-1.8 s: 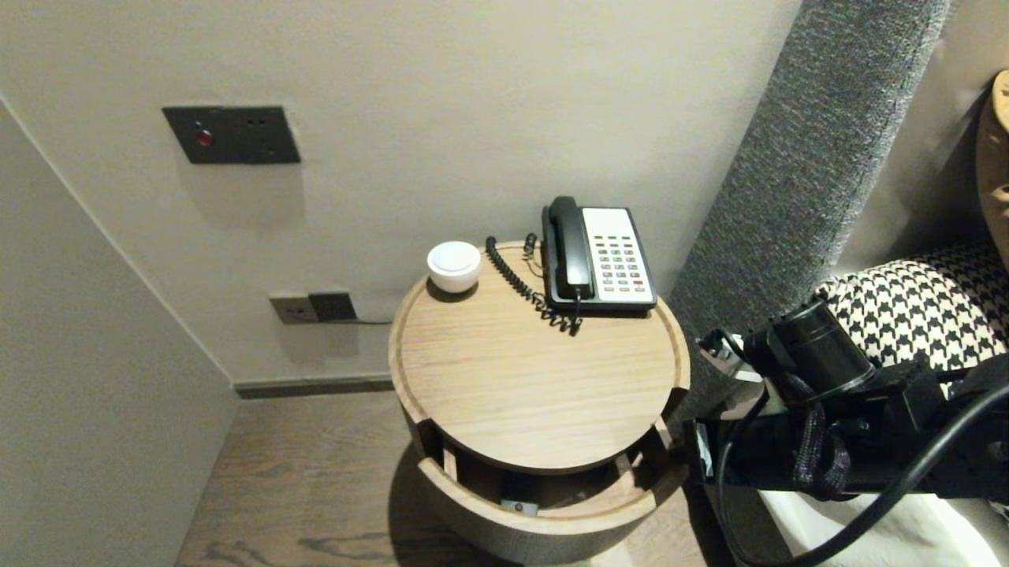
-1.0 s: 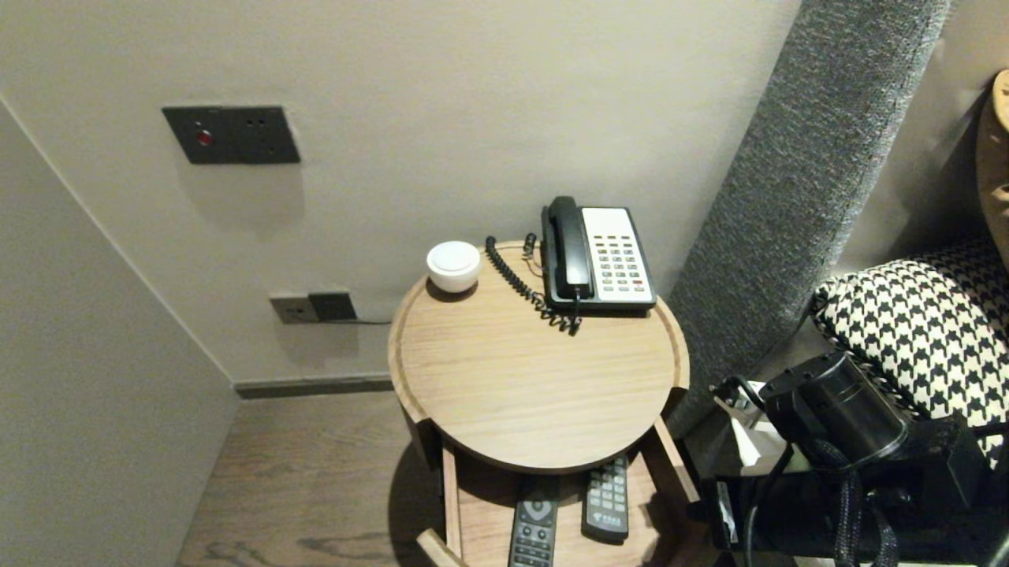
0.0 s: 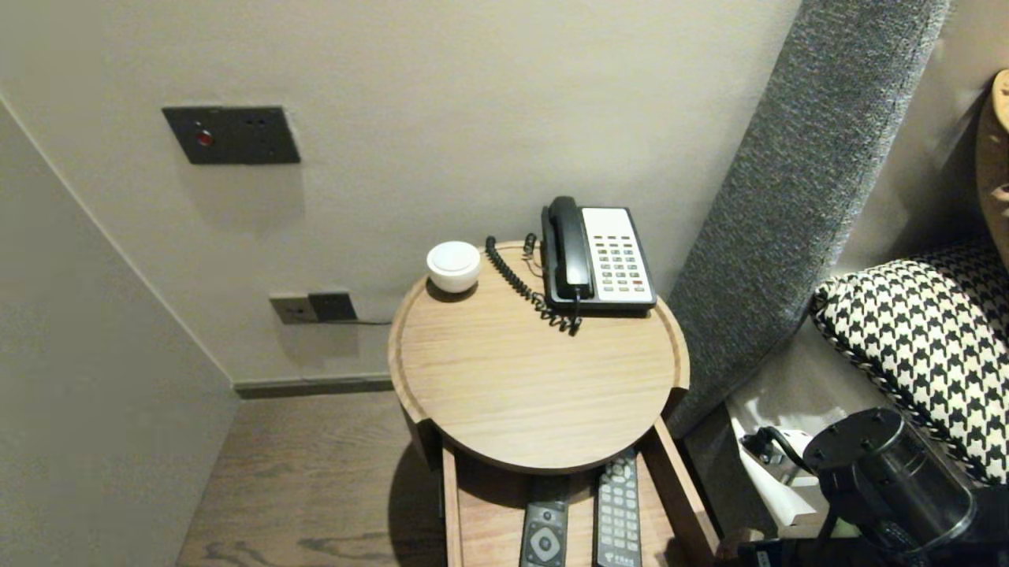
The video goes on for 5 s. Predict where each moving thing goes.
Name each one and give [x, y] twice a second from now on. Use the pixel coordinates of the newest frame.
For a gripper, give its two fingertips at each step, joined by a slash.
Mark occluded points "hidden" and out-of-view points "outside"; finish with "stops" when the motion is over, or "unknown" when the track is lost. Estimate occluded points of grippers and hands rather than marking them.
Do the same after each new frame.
black robot gripper: [716, 565]/[711, 553] [716, 563]/[711, 547] [716, 558]/[711, 542] [716, 553]/[711, 535] [714, 531]/[711, 510] [681, 527]/[678, 502] [647, 523]/[644, 495] [626, 525]/[630, 493] [612, 530]/[629, 496] [600, 536]/[631, 502] [593, 540]/[636, 509]

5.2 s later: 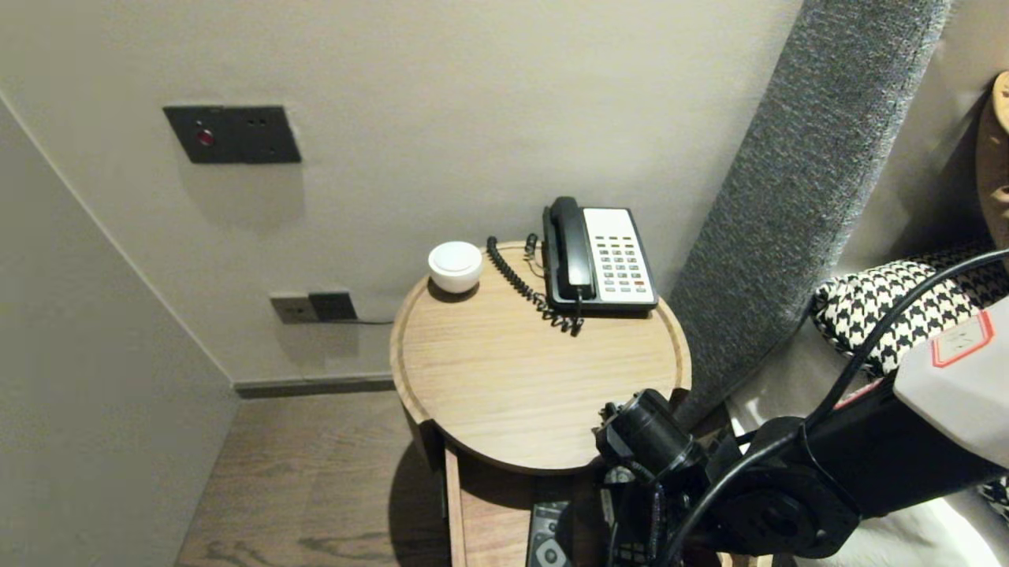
black robot gripper: [591, 542]/[638, 512] [597, 537]/[645, 508] [604, 532]/[651, 504] [602, 534]/[653, 508] [596, 539]/[653, 517] [597, 541]/[654, 521] [598, 542]/[655, 522] [600, 542]/[656, 524] [605, 542]/[657, 525] [612, 541]/[657, 526] [617, 535]/[660, 522]

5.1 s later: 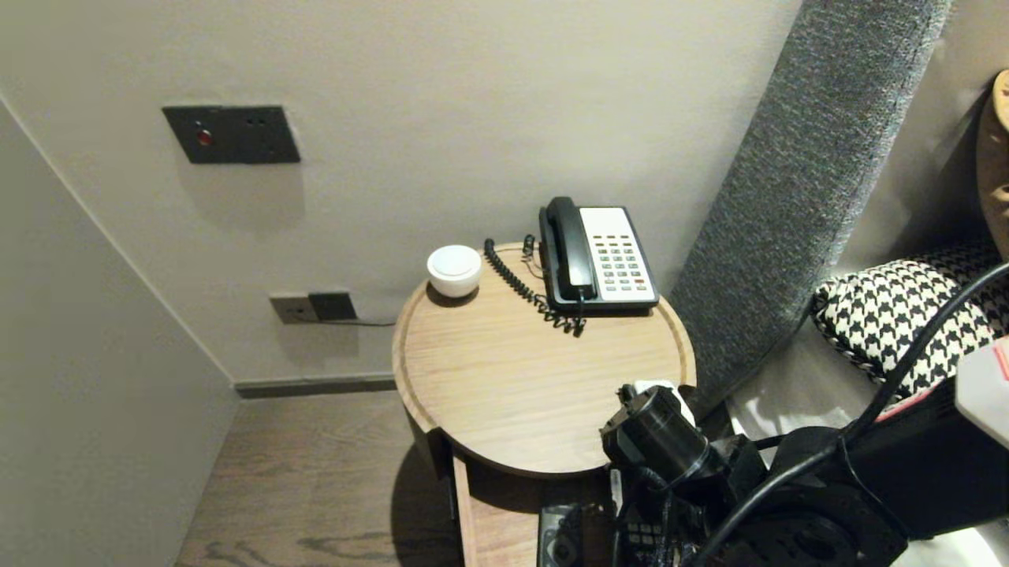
black remote with colored buttons: [640, 523] [645, 530] [651, 538] [658, 545] hidden hidden [749, 495] [697, 407] [612, 378] [553, 378] [523, 387]
black robot gripper: [618, 534]/[661, 521] [624, 535]/[665, 524] [629, 545]/[670, 532] [634, 555]/[675, 540] [678, 563]/[719, 555] [739, 565]/[778, 564] [739, 519]/[778, 503] [652, 392]/[699, 382] [577, 367]/[623, 358] [525, 371]/[568, 363] [500, 380]/[541, 372]

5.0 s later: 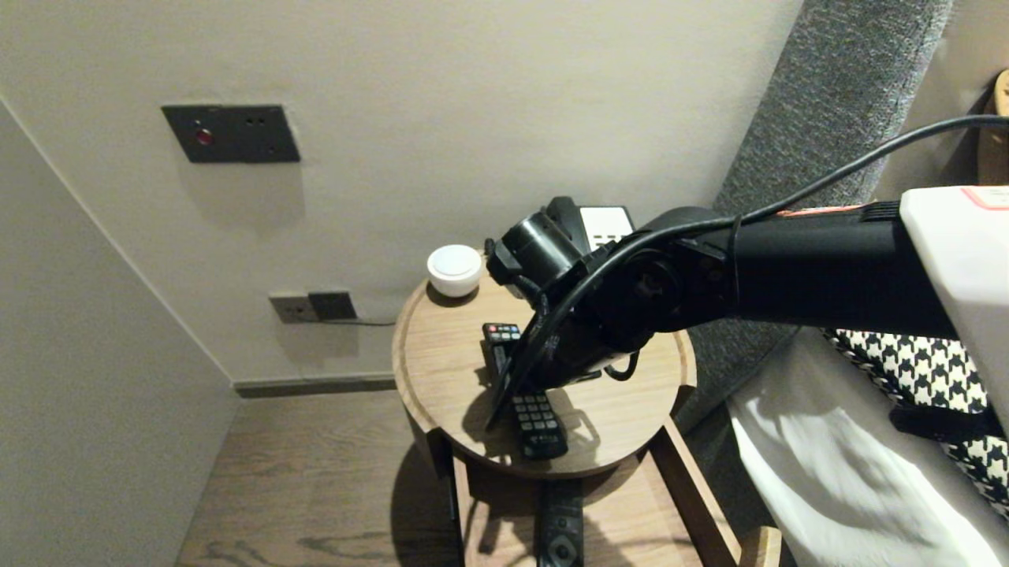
black robot gripper: [500, 380]/[541, 372] [500, 384]/[541, 376] [497, 387]/[538, 380] [496, 386]/[541, 376] [485, 381]/[544, 367] [523, 388]/[578, 367] [617, 409]/[648, 378] [681, 484]/[699, 450] [657, 554]/[651, 518] [599, 565]/[587, 538] [566, 565]/[569, 541]

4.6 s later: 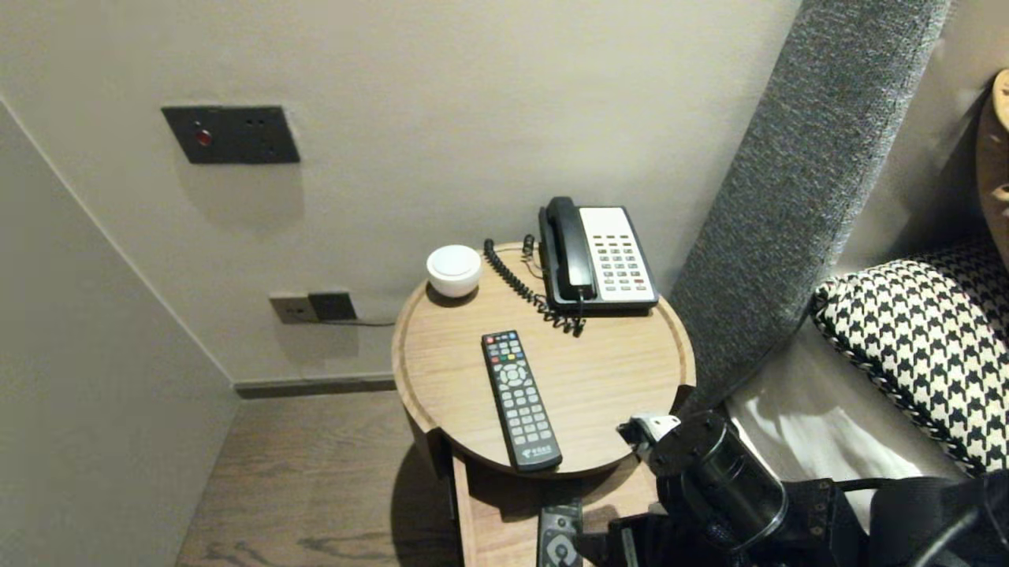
black remote with round pad: [561, 551] [561, 551] [561, 551] [563, 550] [573, 544] [584, 534] stops
black robot gripper: [587, 565]/[574, 540] [560, 565]/[567, 541] [534, 565]/[561, 542] [528, 565]/[565, 545] [545, 565]/[585, 548] [563, 565]/[601, 538] [557, 559]/[598, 525] [555, 563]/[598, 525] [563, 565]/[607, 528] [564, 565]/[609, 531] [568, 565]/[614, 538]

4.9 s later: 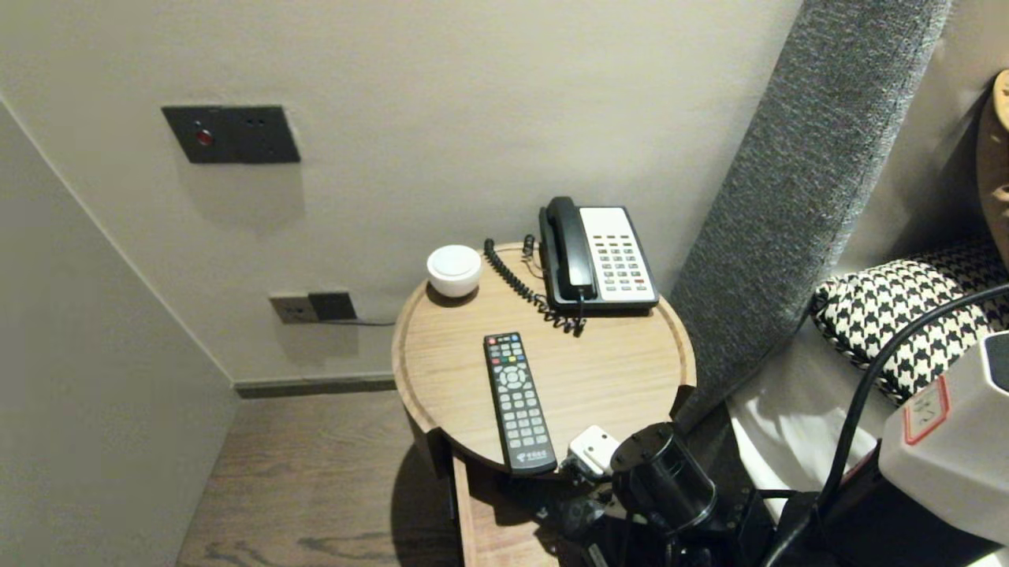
black robot gripper: [568, 565]/[613, 537] [572, 565]/[616, 547] [575, 565]/[619, 556] [574, 565]/[618, 556] [569, 565]/[614, 555] [556, 565]/[606, 553] [548, 565]/[601, 553] [547, 565]/[601, 554] [548, 565]/[601, 555] [550, 565]/[601, 557] [556, 565]/[603, 560]

